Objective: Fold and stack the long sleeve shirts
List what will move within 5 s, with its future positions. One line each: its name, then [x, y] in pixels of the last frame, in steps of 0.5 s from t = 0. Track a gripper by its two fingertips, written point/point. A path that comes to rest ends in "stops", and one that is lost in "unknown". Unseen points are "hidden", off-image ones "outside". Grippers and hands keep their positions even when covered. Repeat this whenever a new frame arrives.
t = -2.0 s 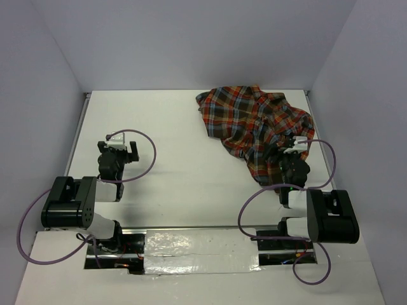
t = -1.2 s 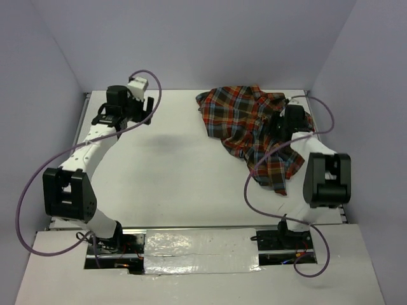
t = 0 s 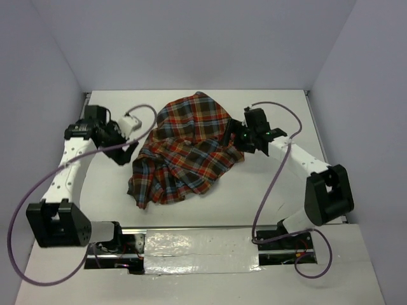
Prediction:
plaid long sleeve shirt: [186, 151] [186, 151] [189, 147] [192, 144] [193, 143] [191, 137] [191, 95] [194, 78] [197, 123] stops
robot's left gripper: [116, 148]/[130, 160] [131, 176]/[135, 179] [132, 166]/[132, 166] [139, 156]/[150, 164] [151, 173]/[158, 178] [149, 162]/[149, 162] [129, 52]/[129, 52] [123, 59]/[124, 61] [123, 136]/[130, 149] [140, 141]/[146, 151] [129, 131]/[139, 137]
robot's right gripper: [220, 144]/[237, 149] [224, 157]/[240, 164] [224, 147]/[224, 147] [228, 108]/[230, 109] [237, 135]/[250, 141] [221, 146]/[222, 146] [249, 30]/[249, 30] [262, 63]/[262, 63] [252, 131]/[252, 131] [250, 113]/[250, 113] [258, 122]/[272, 128]

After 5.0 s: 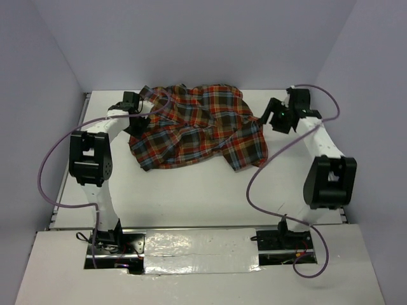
plaid long sleeve shirt: [196, 126] [196, 126] [196, 126] [196, 126] [196, 126] [193, 126] [189, 127] [189, 128] [189, 128] [191, 123] [199, 90]
robot's left gripper: [129, 132]/[139, 137] [131, 141]/[137, 144] [133, 129]/[133, 129] [131, 127]/[139, 133] [138, 142]/[138, 142] [136, 124]/[136, 124] [131, 84]/[140, 89] [137, 133]/[142, 146] [143, 164]/[145, 178] [141, 164]/[141, 164] [125, 39]/[125, 39]
robot's right gripper: [258, 122]/[272, 128] [254, 156]/[267, 162] [257, 153]/[257, 153] [256, 144]/[256, 144] [256, 148]/[256, 148] [257, 148]/[257, 148] [245, 144]/[245, 144] [240, 140]/[240, 140] [241, 144]/[241, 144] [241, 143]/[241, 143] [262, 49]/[262, 49]

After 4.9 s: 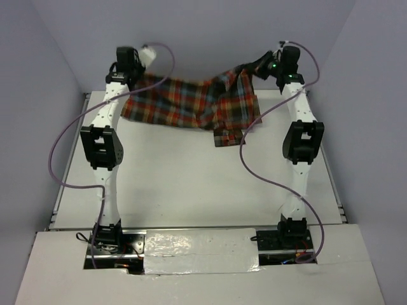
plaid long sleeve shirt: [198, 103] [201, 55] [198, 102] [196, 148] [203, 138] [211, 124] [216, 114] [209, 111] [204, 86] [200, 61] [194, 102]
robot's left gripper: [134, 71]/[134, 71] outside [112, 81]/[112, 81] [94, 92]/[94, 92] [123, 59]/[123, 59] outside [119, 71]/[119, 71] [115, 156]/[115, 156] [126, 67]/[126, 67] [110, 21]/[110, 21] [121, 137]/[121, 137]
robot's right gripper: [246, 67]/[246, 67] [292, 2]/[292, 2] [274, 115]/[274, 115] [275, 122]/[275, 122] [248, 35]/[248, 35] outside [281, 87]/[281, 87] [266, 157]/[266, 157] [259, 52]/[259, 52] [279, 6]/[279, 6] [265, 134]/[265, 134]

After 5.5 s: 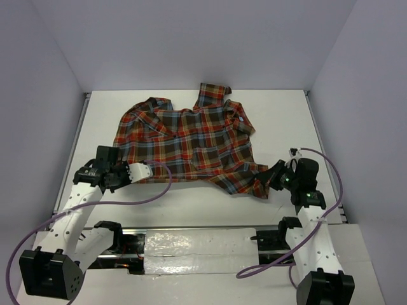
plaid long sleeve shirt: [188, 143] [188, 144] [185, 147] [185, 147] [185, 147] [185, 149] stops
robot's left gripper: [121, 180]/[121, 180] [124, 173]/[124, 173] [119, 185]/[120, 190] [121, 159]/[126, 170] [126, 148]/[134, 155] [129, 146]/[136, 151] [127, 142]/[134, 146] [124, 132]/[132, 137] [116, 104]/[124, 105] [132, 118]/[140, 117] [138, 115]/[142, 114]
robot's right gripper: [257, 175]/[257, 175] [256, 168]/[256, 168] [251, 169]/[258, 174] [264, 157]/[267, 159] [260, 166]/[268, 173] [266, 172]/[266, 172] [274, 180]/[274, 180] [265, 187]/[265, 187] [266, 155]/[277, 166] [249, 127]/[260, 136] [243, 134]/[251, 140]

